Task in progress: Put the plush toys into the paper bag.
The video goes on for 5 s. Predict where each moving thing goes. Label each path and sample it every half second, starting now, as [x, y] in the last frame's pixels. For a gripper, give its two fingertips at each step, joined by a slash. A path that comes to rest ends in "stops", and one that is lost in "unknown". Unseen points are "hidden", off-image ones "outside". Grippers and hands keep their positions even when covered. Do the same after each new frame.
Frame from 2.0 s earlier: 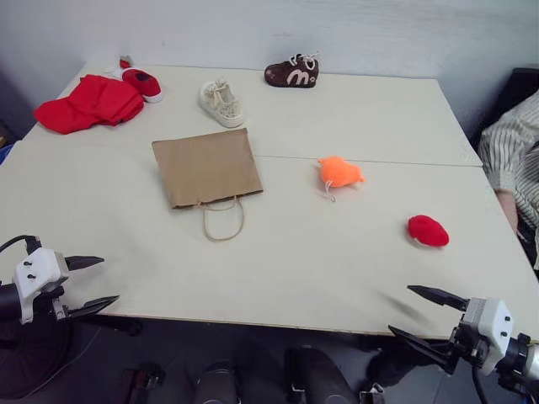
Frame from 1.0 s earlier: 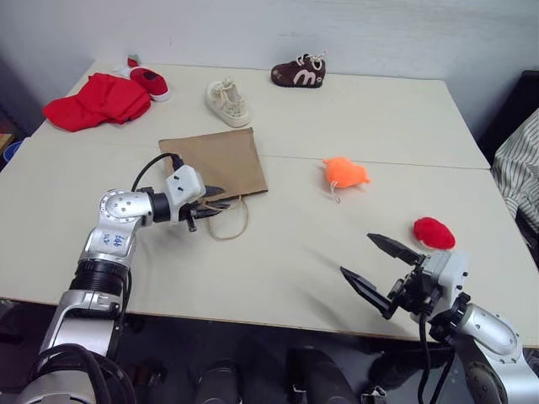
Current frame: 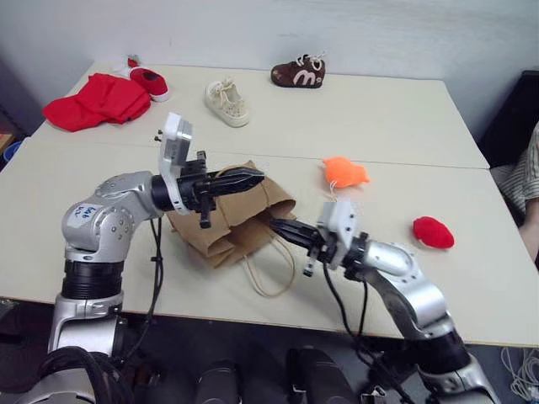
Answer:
brown paper bag: [232, 214] [233, 212] [236, 209] [242, 207] [236, 207] [241, 207] stops
orange plush toy: [344, 173] [340, 171] [340, 171] [342, 171] [330, 169] [335, 170] [323, 188] [259, 216] [246, 216] [248, 223] [247, 225]
red plush toy: [433, 233] [428, 230] [428, 230] [430, 231] [419, 226] hidden [424, 229] stops
left gripper: [264, 173]/[264, 177] [259, 133]/[260, 137] [253, 114]/[254, 117] [263, 123]/[264, 126] [263, 130]/[264, 133] [268, 134]/[269, 137] [266, 130]/[267, 133] [278, 133]/[280, 136] [276, 132]/[278, 136] [269, 126]/[271, 130] [267, 127]/[268, 130]
right gripper: [270, 220]/[269, 225] [256, 225]/[254, 229] [265, 224]/[259, 234] [285, 221]/[274, 239] [404, 215]/[370, 238] [335, 162]/[315, 183] [324, 180]/[318, 194] [262, 210]/[256, 222] [237, 204]/[230, 218] [336, 197]/[318, 233] [509, 268]/[461, 280]

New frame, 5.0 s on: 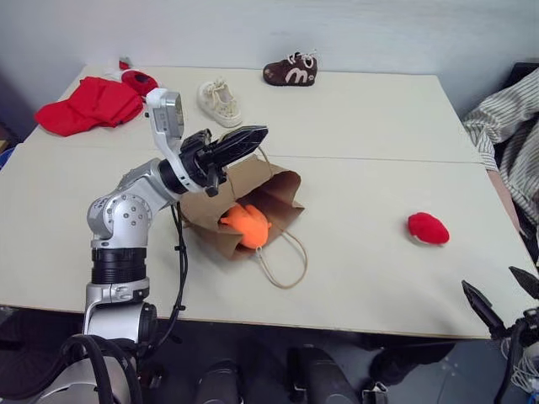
brown paper bag: [241, 207] [240, 206] [242, 205] [241, 205] [240, 204] [242, 201] [242, 201] [255, 202] [259, 198] [254, 195] [256, 194]
orange plush toy: [247, 225] [246, 224] [248, 223] [244, 223] [242, 221] [244, 218] [239, 217] [255, 195] [265, 205] [253, 206] hidden
red plush toy: [428, 229] [372, 221] [307, 213] [261, 200] [251, 193] [254, 191] [253, 191] hidden [285, 192] hidden hidden
left gripper: [267, 127]/[268, 130] [269, 125]/[271, 129] [270, 121]/[272, 125] [273, 121]/[275, 125] [269, 119]/[271, 123] [266, 115]/[267, 119] [270, 117]/[272, 120] [248, 90]/[249, 93] [240, 123]/[247, 141] [202, 151]/[214, 177] [173, 181]/[187, 205]
right gripper: [509, 268]/[461, 280] [413, 232]/[383, 246] [316, 212]/[302, 226] [253, 196]/[245, 207] [263, 200]/[251, 215] [292, 220]/[281, 234] [274, 232]/[272, 236] [296, 155]/[295, 158] [324, 181]/[318, 184] [339, 194]/[343, 199] [301, 231]/[298, 237]

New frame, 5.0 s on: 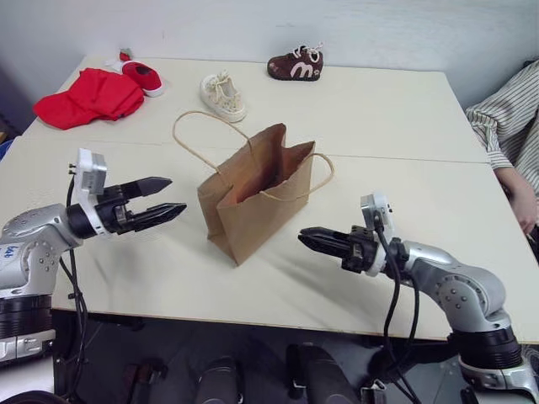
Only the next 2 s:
brown paper bag: [256, 194] [258, 194] [263, 214] [268, 233] [273, 257]
left gripper: [173, 181]/[187, 205] [205, 200]/[227, 229] [215, 214]/[230, 233] [225, 228]/[234, 237] [233, 246]/[239, 251]
right gripper: [301, 231]/[298, 237] [259, 232]/[256, 236] [303, 240]/[301, 243] [348, 248]/[346, 251] [384, 249]/[382, 252]

